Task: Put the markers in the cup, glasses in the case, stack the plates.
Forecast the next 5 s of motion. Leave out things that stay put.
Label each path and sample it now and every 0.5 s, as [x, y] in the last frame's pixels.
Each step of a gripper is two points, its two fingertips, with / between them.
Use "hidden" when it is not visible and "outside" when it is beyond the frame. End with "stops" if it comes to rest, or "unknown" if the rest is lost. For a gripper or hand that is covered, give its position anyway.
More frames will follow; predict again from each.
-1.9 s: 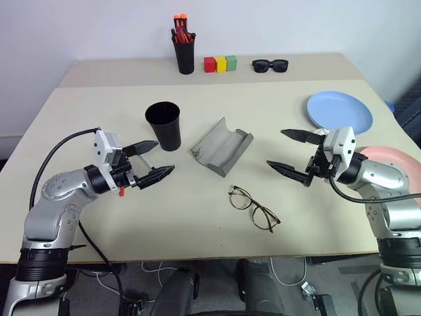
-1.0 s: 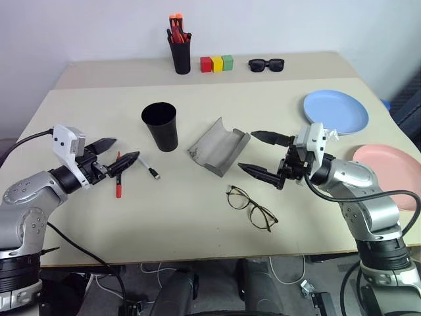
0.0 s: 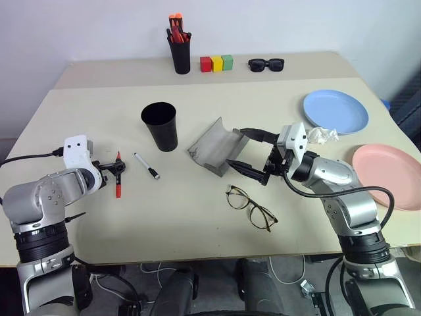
red and black marker: [119, 174] [112, 174] [109, 70] [138, 66] [158, 103] [164, 119] stops
white marker with black cap: [147, 166] [147, 166] [147, 166] [147, 166] [147, 166] [147, 166] [147, 166] [147, 166] [147, 166] [130, 160] [116, 71]
left gripper: [96, 165]/[124, 166] [107, 167]/[116, 165] [103, 59]/[110, 59] [134, 57]/[141, 58] [126, 64]/[151, 69] [90, 111]/[128, 114] [110, 164]/[141, 162] [130, 166]/[154, 166] [145, 165]/[166, 165] [128, 167]/[136, 167] [116, 82]/[122, 81]

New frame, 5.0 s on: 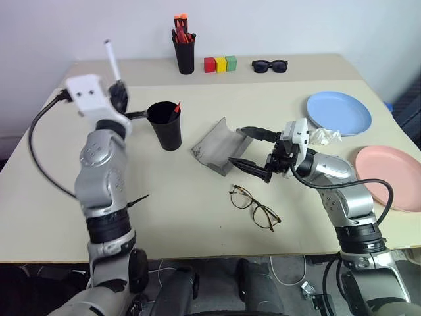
white marker with black cap: [116, 71] [144, 78] [162, 105] hidden hidden hidden hidden hidden hidden hidden hidden
gray glasses case: [219, 147] [219, 147] [219, 147] [219, 147] [219, 147] [219, 147] [212, 147] [205, 155] [196, 167] [193, 165] [192, 165]
left gripper: [116, 82]/[122, 81] [141, 88]/[148, 88] [146, 102]/[159, 99] [157, 89]/[187, 94] [212, 124]/[239, 133] [231, 150]/[253, 157] [224, 158]/[230, 161] [206, 167]/[209, 172] [189, 178]/[192, 187] [185, 167]/[187, 191] [171, 168]/[175, 198]
right gripper: [240, 128]/[228, 158] [242, 131]/[229, 160] [242, 131]/[228, 160] [243, 130]/[230, 159] [280, 128]/[264, 155] [289, 127]/[271, 153] [287, 126]/[269, 152] [283, 126]/[266, 153] [280, 129]/[263, 156] [271, 143]/[257, 171] [262, 167]/[249, 194]

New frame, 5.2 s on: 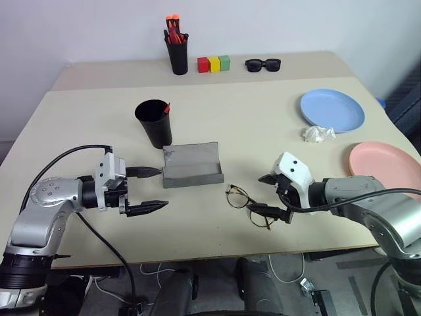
gray glasses case: [192, 165] [192, 165] [192, 165] [192, 165] [192, 165] [194, 168] [195, 171] stops
tortoiseshell eyeglasses: [252, 207] [252, 207] [235, 185] [214, 158] [188, 149] [191, 161] [195, 174] [198, 181] stops
left gripper: [162, 172]/[169, 202] [160, 169]/[170, 201] [153, 165]/[164, 197] [142, 162]/[157, 191] [132, 158]/[149, 184] [134, 156]/[151, 182] [135, 154]/[153, 180] [142, 147]/[158, 171] [172, 132]/[180, 144] [197, 123]/[200, 124] [203, 131]/[206, 134]
right gripper: [258, 180]/[245, 205] [253, 194]/[247, 205] [237, 174]/[233, 184] [216, 149]/[214, 155] [190, 139]/[189, 144] [195, 144]/[191, 159] [200, 149]/[193, 173] [207, 150]/[197, 177] [227, 147]/[218, 172] [243, 144]/[233, 168] [239, 143]/[228, 167]

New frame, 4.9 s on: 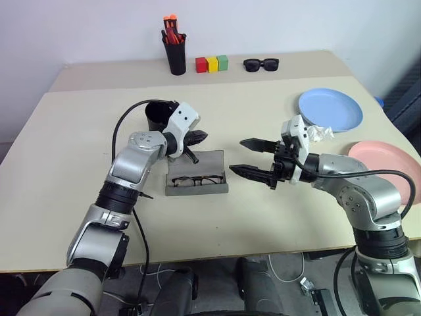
gray glasses case: [197, 173] [197, 173] [197, 173] [196, 177] [196, 179] [195, 184] [195, 185] [195, 188] [196, 192] [196, 197] [196, 197]
tortoiseshell eyeglasses: [198, 181] [198, 181] [198, 181] [198, 185] [197, 188] [197, 193] [197, 193] [197, 194] [198, 195] hidden hidden
left gripper: [205, 132]/[208, 135] [193, 125]/[196, 128] [197, 118]/[199, 120] [202, 136]/[205, 138] [206, 144]/[209, 146] [194, 161]/[197, 164] [185, 143]/[189, 145] [184, 155]/[187, 157] [186, 168]/[189, 171] [186, 169]/[193, 175] [182, 122]/[202, 142]
right gripper: [239, 142]/[229, 167] [237, 144]/[226, 169] [237, 142]/[226, 167] [237, 142]/[225, 167] [236, 143]/[224, 169] [237, 142]/[224, 167] [236, 141]/[223, 168] [236, 141]/[223, 167] [237, 141]/[224, 167] [243, 137]/[229, 162] [284, 128]/[265, 148]

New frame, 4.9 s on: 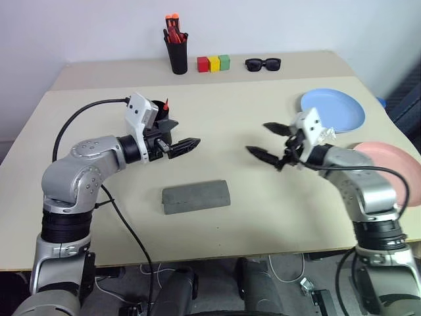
pink plate: [391, 174] [391, 174] [395, 174] [383, 127] [353, 104] [333, 107] stops
crumpled white tissue: [320, 134] [320, 134] [320, 134] [320, 134] [320, 134] [320, 134] [319, 132] [317, 118] [319, 110] [322, 107] [322, 106]
left gripper: [178, 122]/[201, 140] [194, 124]/[207, 151] [196, 132]/[208, 158] [195, 122]/[210, 146] [191, 116]/[211, 137] [189, 117]/[211, 138] [191, 115]/[212, 135] [191, 115]/[212, 135] [192, 116]/[213, 136] [180, 125]/[201, 145] [168, 139]/[186, 160]
right gripper: [262, 124]/[245, 146] [353, 144]/[328, 157] [362, 158]/[354, 166] [352, 126]/[351, 132] [324, 106]/[323, 112] [314, 105]/[307, 116] [312, 120]/[300, 128] [315, 111]/[310, 117] [324, 103]/[321, 108] [304, 97]/[295, 108] [273, 116]/[264, 133]

